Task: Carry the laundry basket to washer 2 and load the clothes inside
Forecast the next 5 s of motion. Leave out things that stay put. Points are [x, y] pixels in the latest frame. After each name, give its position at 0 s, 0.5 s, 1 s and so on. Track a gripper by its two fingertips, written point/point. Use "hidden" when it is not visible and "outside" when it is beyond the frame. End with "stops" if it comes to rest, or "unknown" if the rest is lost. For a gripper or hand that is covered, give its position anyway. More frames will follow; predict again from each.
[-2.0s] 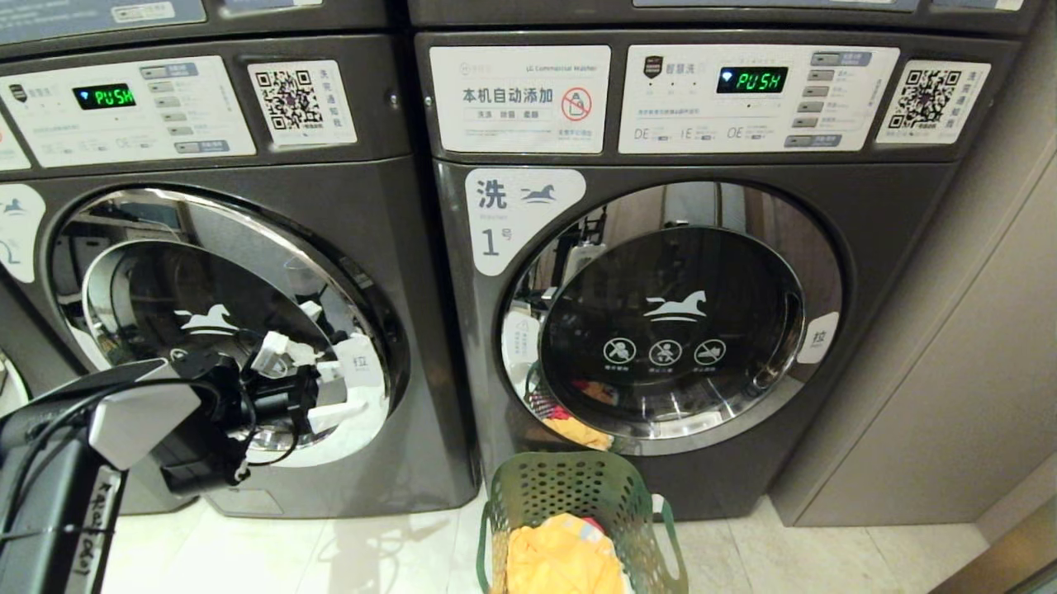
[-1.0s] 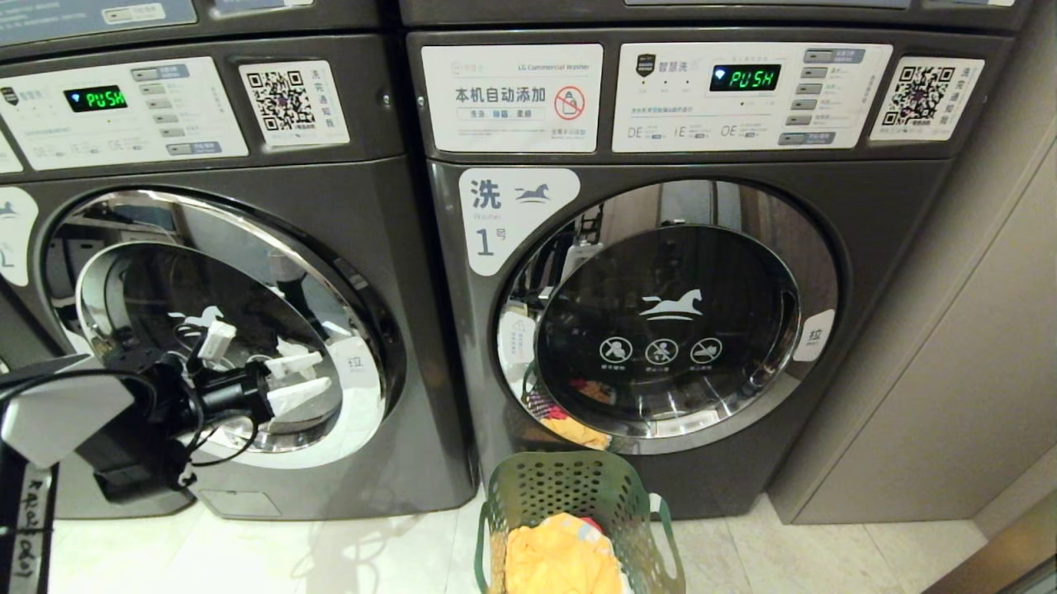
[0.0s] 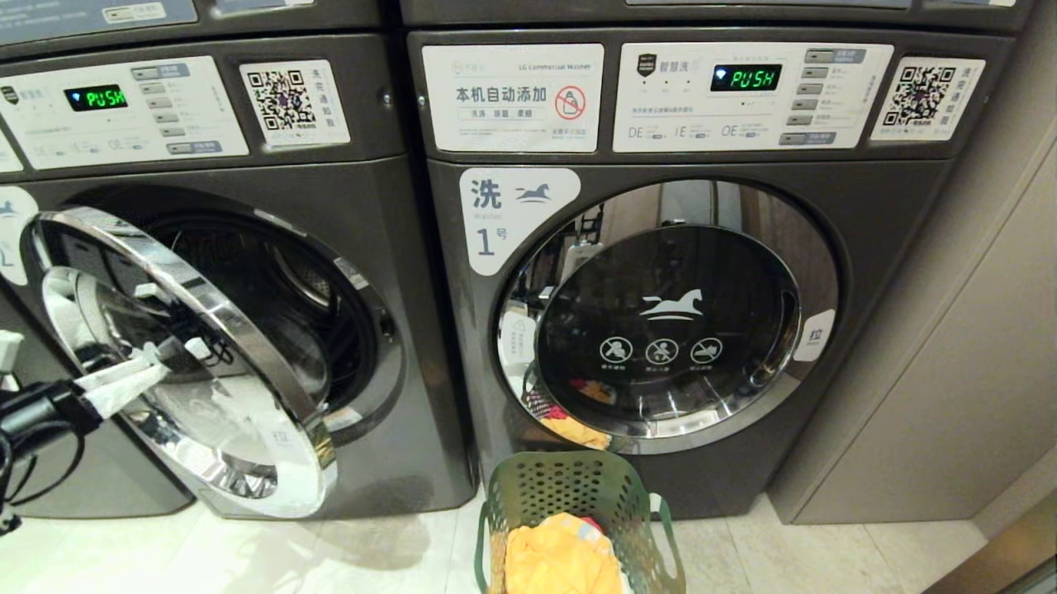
round glass washer door: [182, 360] [178, 363] [164, 370] [142, 384] [123, 408] [104, 431] [86, 447] [83, 450] [83, 450] [76, 454] [43, 467]
robot's left gripper: [150, 369]/[167, 380] [135, 375]/[151, 382] [102, 355]/[112, 353] [15, 285]/[35, 290] outside outside outside [3, 179]/[83, 196] [76, 266]/[183, 281] [19, 335]/[146, 347] outside/[55, 379]

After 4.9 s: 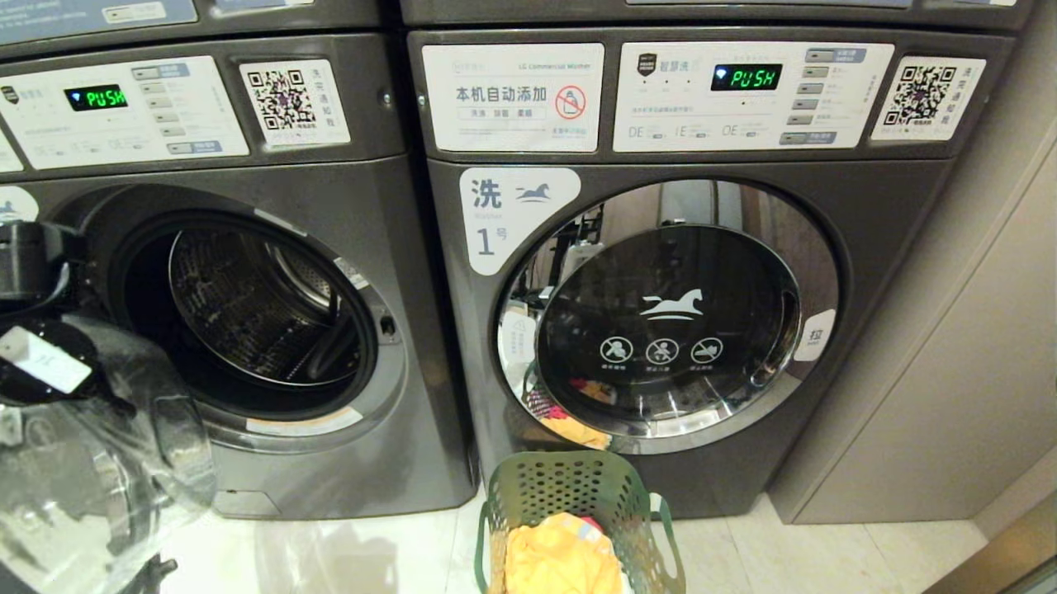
round glass washer door: [46, 467] [24, 470] [14, 463] [7, 448] [6, 439] [5, 431] stops
robot's left gripper: outside/[68, 379] outside outside outside outside [69, 476]/[130, 468] outside outside outside stops

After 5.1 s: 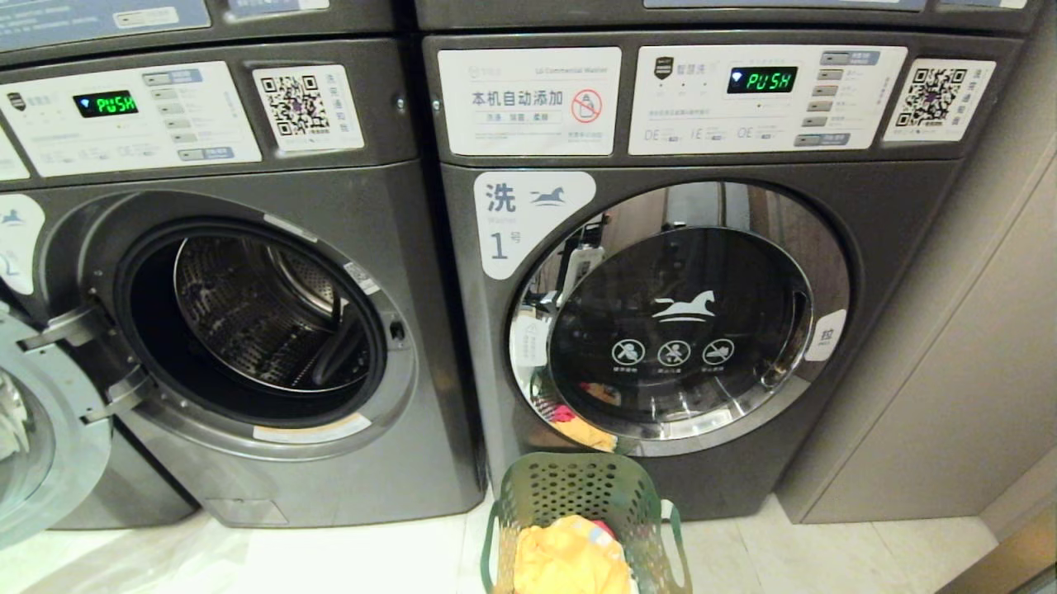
round glass washer door: [8, 431] [21, 432] [45, 432] [77, 430] [115, 430] [152, 432] [178, 433] [176, 435] [170, 435] [152, 433] [130, 434]
green perforated laundry basket: [585, 545] [637, 543] [699, 543] [757, 543] [808, 542] [859, 541] [889, 542] [891, 544] [893, 542] [899, 534] [905, 525]
yellow garment: [570, 563] [615, 563] [665, 563] [716, 563] [764, 562] [812, 561] [841, 562] [842, 564] [844, 561] [851, 551] [859, 538]
red garment: [591, 558] [633, 559] [679, 561] [727, 564] [769, 569] [810, 574] [836, 576] [837, 579] [839, 578] [843, 572] [849, 565]

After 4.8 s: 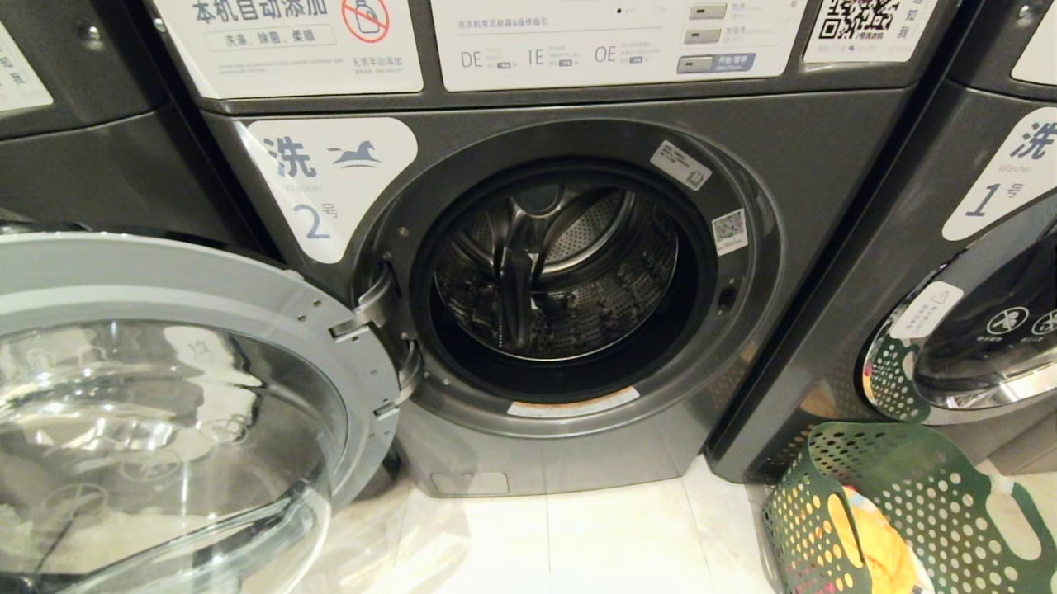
round glass washer door: [140, 432] [116, 436] [99, 441] [90, 442] stops
green perforated laundry basket: [902, 530] [910, 519] [915, 509] stops
yellow garment: [856, 545] [865, 528] [874, 511] [879, 504] stops
red garment: [846, 569] [854, 560] [861, 548] [866, 542] stops
robot's right gripper: outside outside outside outside outside [1043, 569]/[1048, 571] [984, 510]/[1039, 533] [979, 541]/outside [923, 547]/[1000, 588] [887, 556]/outside [864, 567]/outside

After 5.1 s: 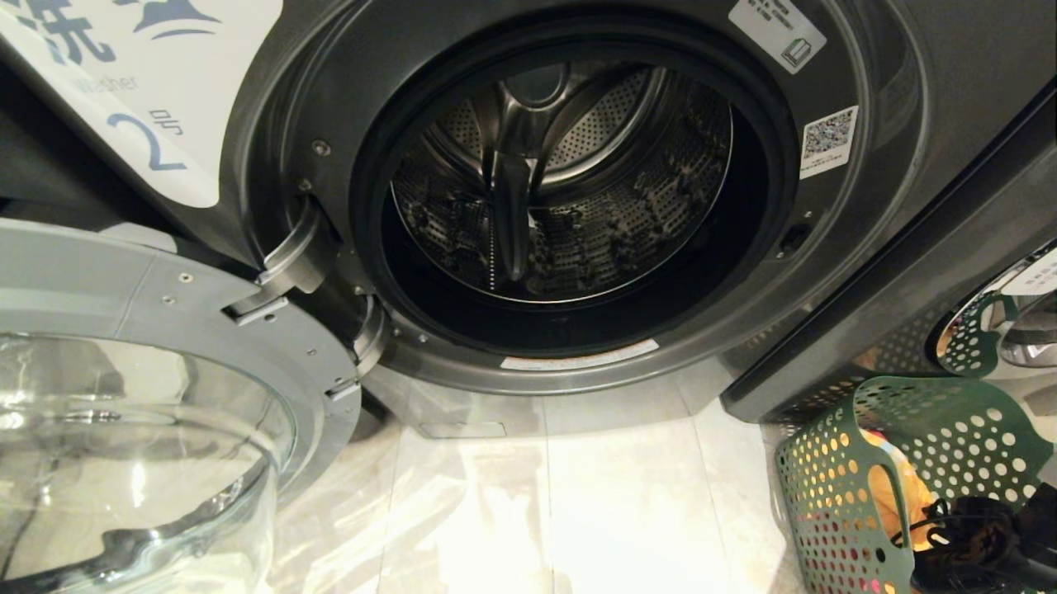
robot's right gripper: [860, 565]/outside [841, 571]/outside [847, 576]/outside [839, 578]/outside [861, 576]/outside [890, 581]/outside [869, 592]/outside outside outside outside outside

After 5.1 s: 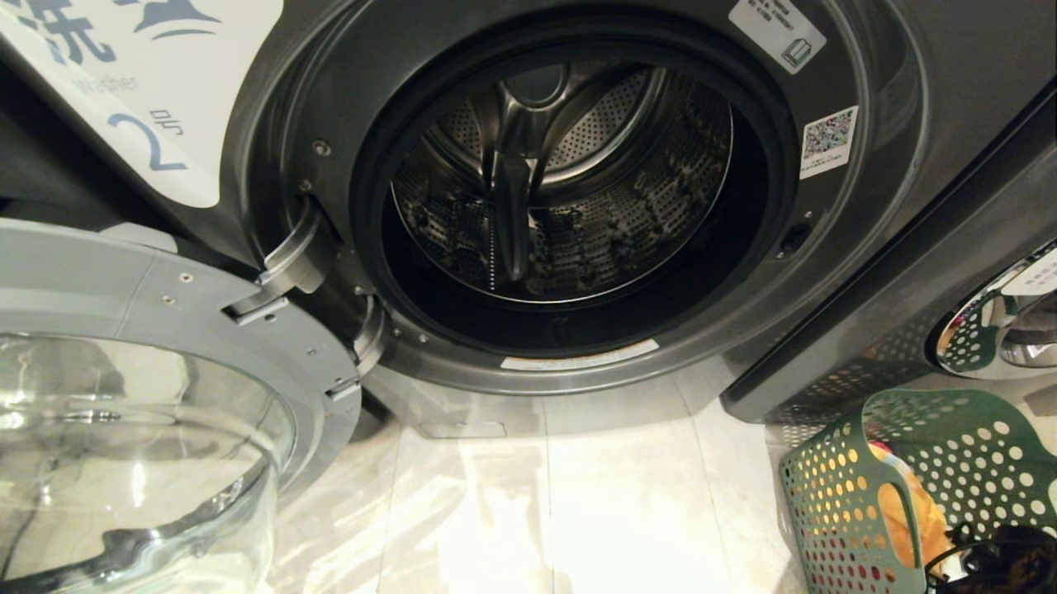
yellow garment: [889, 513] [899, 509] [918, 494] [937, 480] [960, 446] [977, 446] [967, 400] [929, 407] [887, 422] [826, 375] [728, 313]
red garment: [879, 553] [907, 559] [926, 552] [944, 544] [961, 527] [973, 525] [982, 503] [972, 458] [960, 409] [880, 375] [772, 350]
robot's right gripper: outside [979, 570]/[982, 572] [1020, 556]/[1024, 558] outside outside outside outside outside outside outside [861, 127]/[864, 122]

